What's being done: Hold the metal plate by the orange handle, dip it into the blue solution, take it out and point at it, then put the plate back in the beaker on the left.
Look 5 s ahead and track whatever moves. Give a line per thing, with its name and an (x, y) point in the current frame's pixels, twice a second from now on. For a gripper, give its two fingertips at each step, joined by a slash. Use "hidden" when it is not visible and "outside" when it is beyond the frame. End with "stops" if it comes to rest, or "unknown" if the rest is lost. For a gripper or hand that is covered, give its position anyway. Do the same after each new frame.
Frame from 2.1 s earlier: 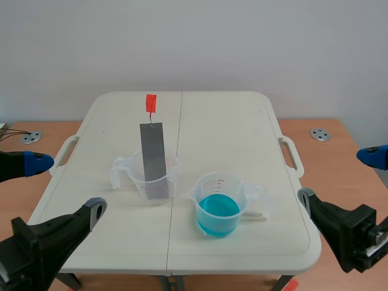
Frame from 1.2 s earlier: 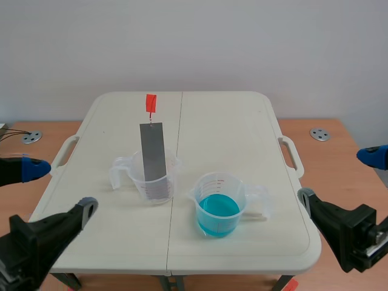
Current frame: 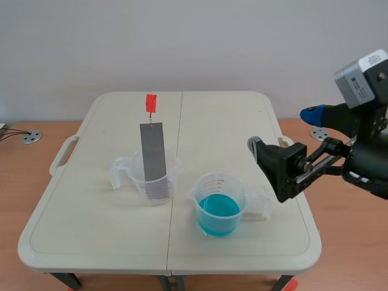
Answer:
metal plate with orange handle: (154, 155) (154, 155) (154, 155) (154, 155) (154, 155) (154, 155) (154, 155) (150, 156) (145, 157) (136, 153) (138, 149)
robot's right gripper: (260, 141)/(309, 118) (217, 116)/(263, 100) (177, 118)/(220, 105) (144, 105)/(187, 94) (133, 102)/(175, 94) (118, 110)/(160, 103) (127, 107)/(151, 103) (134, 104)/(144, 103) (136, 109)/(136, 109) (119, 107)/(119, 107) (128, 101)/(128, 101)

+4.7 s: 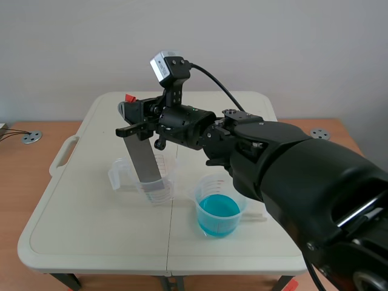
metal plate with orange handle: (141, 152) (136, 148) (133, 140) (133, 124) (139, 107) (176, 110) (207, 116) (225, 123) (229, 126) (231, 128) (231, 128)
robot's left gripper: outside outside outside outside outside outside (34, 222)/(34, 222) (106, 198)/(106, 198) (150, 180)/(150, 180) (184, 176)/(184, 176) (187, 181)/(187, 181)
robot's right gripper: (126, 105)/(126, 105) (121, 103)/(121, 103) (111, 92)/(111, 92) (119, 65)/(119, 65) (123, 40)/(124, 39) (160, 40)/(160, 40) (203, 50)/(204, 50) (223, 53)/(223, 53) (225, 58)/(225, 57) (227, 61)/(227, 60) (226, 61)/(227, 60)

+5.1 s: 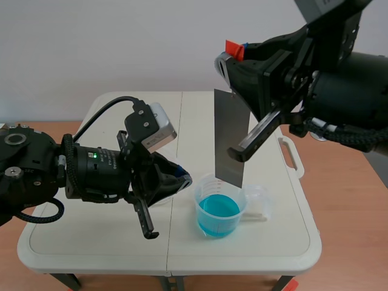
metal plate with orange handle: (232, 129) (232, 129) (230, 132) (215, 142) (217, 153) (221, 170) (222, 183) (221, 191) stops
robot's left gripper: (187, 181)/(187, 181) (185, 172)/(185, 172) (81, 165)/(81, 165) (5, 258)/(5, 258) outside outside stops
robot's right gripper: (226, 61)/(227, 60) (227, 61)/(227, 60) (227, 67)/(227, 67) (213, 88)/(213, 88) (213, 99)/(214, 99) (217, 116)/(217, 116) (219, 140)/(219, 140) (220, 150)/(220, 150) stops

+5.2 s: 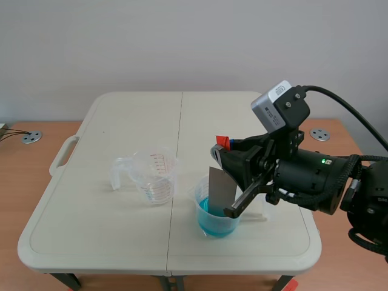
metal plate with orange handle: (221, 191) (221, 191) (221, 191) (229, 178) (230, 161) (226, 146) (219, 132) (218, 124) stops
robot's left gripper: outside outside outside outside outside outside (7, 270)/(7, 270) (58, 201)/(58, 201) (121, 183)/(121, 183) (153, 177)/(153, 177) (179, 165)/(179, 165)
robot's right gripper: (219, 151)/(219, 151) (219, 151)/(219, 151) (219, 151)/(219, 151) (230, 132)/(231, 132) (226, 111)/(226, 111) (220, 88)/(220, 88) (213, 67)/(213, 67) (210, 55)/(210, 55) stops

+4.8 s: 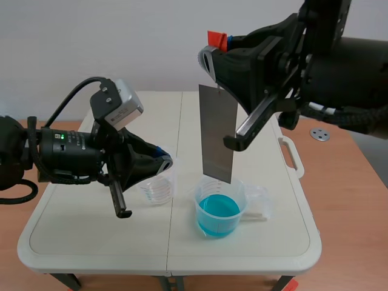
metal plate with orange handle: (218, 124) (218, 124) (218, 124) (218, 124) (202, 102) (181, 78) (163, 77) (151, 82) (136, 106) (136, 116) (147, 134)
robot's left gripper: (168, 163)/(168, 163) (182, 167)/(182, 167) (180, 169)/(180, 169) (103, 169)/(103, 169) outside outside outside outside outside stops
robot's right gripper: (210, 56)/(210, 55) (210, 56)/(210, 55) (210, 56)/(210, 55) (210, 55)/(210, 55) (199, 30)/(200, 30) outside outside (135, 12)/(135, 11) (119, 46)/(120, 46) (119, 59)/(120, 59) (130, 86)/(131, 86)

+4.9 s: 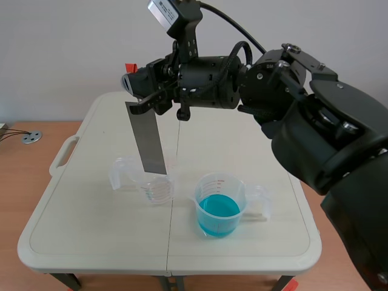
metal plate with orange handle: (146, 130) (151, 147) (152, 159) (150, 163) (153, 160) (160, 155) stops
robot's left gripper: outside outside outside outside outside outside outside outside (10, 163)/(50, 207) (37, 153)/(84, 200) (43, 159)/(88, 211)
robot's right gripper: (129, 80)/(129, 80) (137, 101)/(137, 101) (144, 117)/(144, 117) (133, 120)/(134, 120) (141, 120)/(148, 118) (156, 111)/(178, 105) (162, 107)/(197, 97) (204, 118)/(238, 97) (236, 141)/(274, 117) (255, 160)/(296, 133) (258, 165)/(301, 136)

